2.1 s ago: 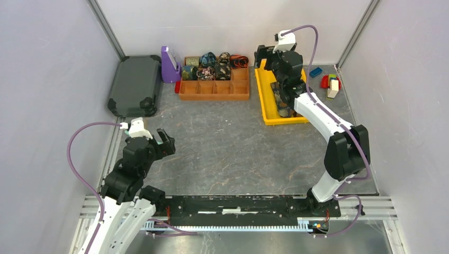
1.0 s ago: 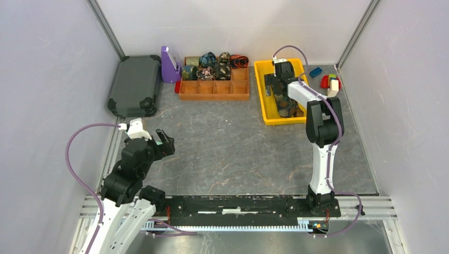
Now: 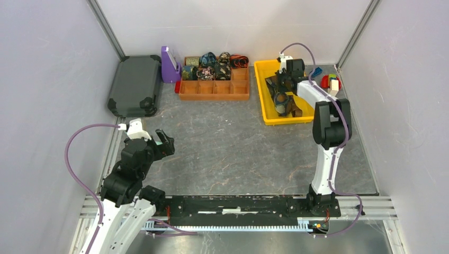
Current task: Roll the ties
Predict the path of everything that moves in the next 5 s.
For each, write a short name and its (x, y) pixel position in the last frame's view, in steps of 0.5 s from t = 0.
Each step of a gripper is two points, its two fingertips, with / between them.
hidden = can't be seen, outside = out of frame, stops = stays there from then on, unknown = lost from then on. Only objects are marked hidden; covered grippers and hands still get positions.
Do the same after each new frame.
patterned brown and green tie: (283, 99) (256, 82) (228, 65) (216, 108) (234, 140) (243, 146) (251, 155) (257, 165) stops
robot's left gripper: (153, 144)/(172, 138) (153, 144)/(172, 138) (153, 144)/(172, 138) (153, 144)/(172, 138) (153, 144)/(172, 138) (155, 143)/(173, 139) (179, 151)/(195, 148) (195, 171)/(209, 170) (201, 174)/(212, 172) (205, 177)/(216, 176) (211, 176)/(212, 176)
robot's right gripper: (278, 89)/(278, 89) (260, 57)/(260, 57) (228, 49)/(228, 49) (218, 88)/(218, 88) (248, 105)/(248, 105) (262, 107)/(262, 107) (279, 130)/(279, 130) (299, 154)/(299, 154) (293, 144)/(306, 157) (286, 138)/(305, 145) (275, 149)/(294, 148)

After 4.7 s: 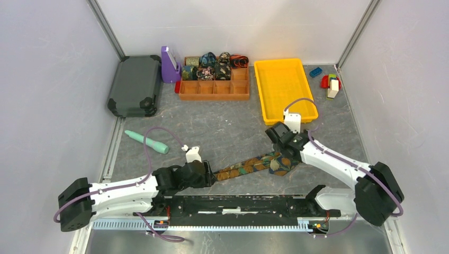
patterned brown and green tie: (260, 164) (255, 163) (248, 161) (247, 159) (247, 159) (247, 155) (253, 153) (259, 152) stops
robot's left gripper: (206, 179)/(215, 178) (208, 173)/(208, 173) (194, 169)/(194, 169) (193, 170)/(193, 170) (193, 169)/(193, 169) (189, 168)/(189, 168) (185, 165)/(185, 165) (182, 164)/(182, 164) (173, 162)/(188, 154) (201, 143)/(209, 142) (214, 142)/(220, 142)
robot's right gripper: (281, 145)/(301, 147) (265, 157)/(282, 152) (253, 171)/(268, 162) (253, 165)/(259, 162) (263, 161)/(263, 161) (286, 138)/(286, 138) (316, 143)/(316, 143) (309, 126)/(328, 134) (269, 146)/(279, 144) (246, 169)/(250, 167) (233, 166)/(235, 165)

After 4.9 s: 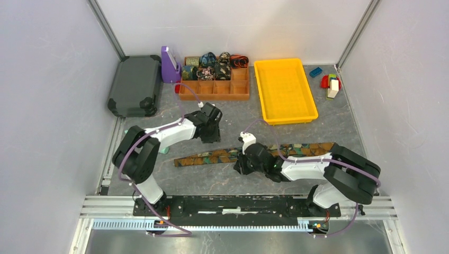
robot's left gripper: (213, 141)/(219, 141) (219, 142)/(223, 142) (222, 144)/(225, 143) (223, 146)/(226, 146) (214, 147)/(222, 147) (207, 153)/(215, 153) (200, 156)/(207, 155) (192, 155)/(197, 154) (184, 152)/(192, 150) (179, 152)/(184, 150) (175, 152)/(179, 150)
robot's right gripper: (234, 167)/(236, 166) (229, 160)/(230, 159) (231, 154)/(233, 153) (232, 149)/(233, 149) (231, 149)/(233, 148) (227, 142)/(229, 141) (239, 145)/(241, 144) (243, 146)/(244, 145) (240, 144)/(244, 142) (234, 144)/(239, 142) (233, 146)/(238, 143)

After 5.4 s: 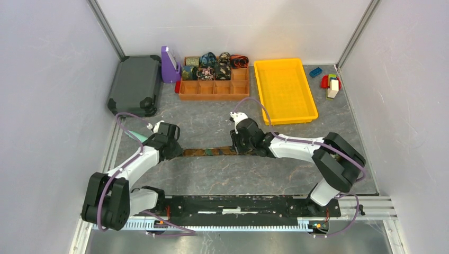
patterned brown and green tie: (262, 151) (267, 152) (272, 153) (275, 154) stops
robot's left gripper: (176, 154)/(180, 152) (183, 161)/(187, 159) (186, 164)/(196, 160) (189, 164)/(196, 161) (191, 166)/(196, 164) (195, 164)/(196, 164) (195, 162)/(195, 162) (192, 163)/(192, 163) (193, 163)/(193, 163) stops
robot's right gripper: (234, 146)/(238, 145) (244, 151)/(248, 150) (252, 155)/(259, 151) (243, 149)/(253, 143) (244, 154)/(254, 148) (242, 153)/(251, 147) (228, 162)/(234, 156) (211, 161)/(213, 160) (204, 164)/(204, 164) stops

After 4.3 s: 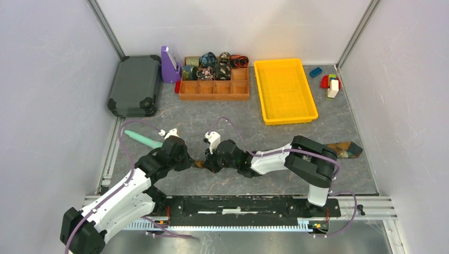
robot's left gripper: (193, 162)/(193, 162) (194, 160)/(194, 160) (195, 158)/(195, 158) (195, 158)/(195, 158) (196, 158)/(196, 158) (198, 157)/(198, 157) (204, 155)/(204, 155) (208, 155)/(208, 155) (212, 156)/(212, 156) (213, 158)/(215, 157) (213, 158)/(218, 155)
robot's right gripper: (203, 164)/(203, 164) (206, 162)/(206, 162) (205, 162)/(205, 162) (200, 161)/(200, 161) (208, 160)/(208, 160) (207, 162)/(207, 162) (210, 160)/(210, 160) (224, 154)/(224, 154) (229, 157)/(229, 157) (223, 157)/(224, 156) (219, 161)/(222, 159)

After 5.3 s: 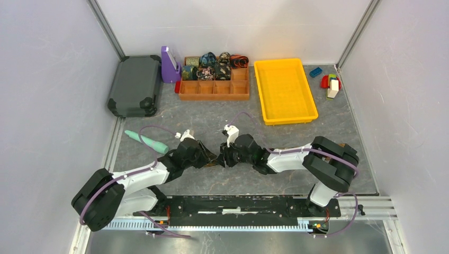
robot's left gripper: (213, 158)/(216, 156) (213, 157)/(215, 156) (209, 151)/(210, 150) (206, 160)/(206, 160) (206, 161)/(206, 161) (206, 160)/(206, 160) (201, 159)/(209, 157) (199, 167)/(206, 164) (200, 166)/(208, 164) (204, 166)/(208, 165) (206, 165)/(206, 165)

